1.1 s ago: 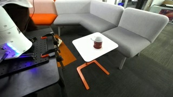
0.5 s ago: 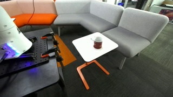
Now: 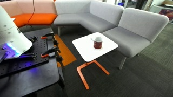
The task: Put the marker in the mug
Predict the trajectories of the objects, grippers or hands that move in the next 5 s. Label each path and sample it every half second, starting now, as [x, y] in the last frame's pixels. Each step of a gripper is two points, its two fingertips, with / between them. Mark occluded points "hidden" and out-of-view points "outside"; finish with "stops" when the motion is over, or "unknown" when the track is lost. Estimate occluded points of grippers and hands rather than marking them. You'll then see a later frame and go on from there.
gripper: outside [81, 12]/[83, 8] [85, 22]/[89, 18] [85, 30]/[90, 27] [89, 35]/[93, 31] [90, 38]/[95, 34] [92, 41]/[95, 38] [93, 38]/[94, 37] [92, 25]/[93, 24] [103, 21]/[104, 20] [103, 23]/[105, 22]

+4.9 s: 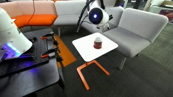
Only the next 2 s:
gripper: [104, 22]/[106, 21] [93, 27]/[95, 26] [94, 28]/[95, 27] [95, 30]/[97, 30] [94, 34]/[97, 33]

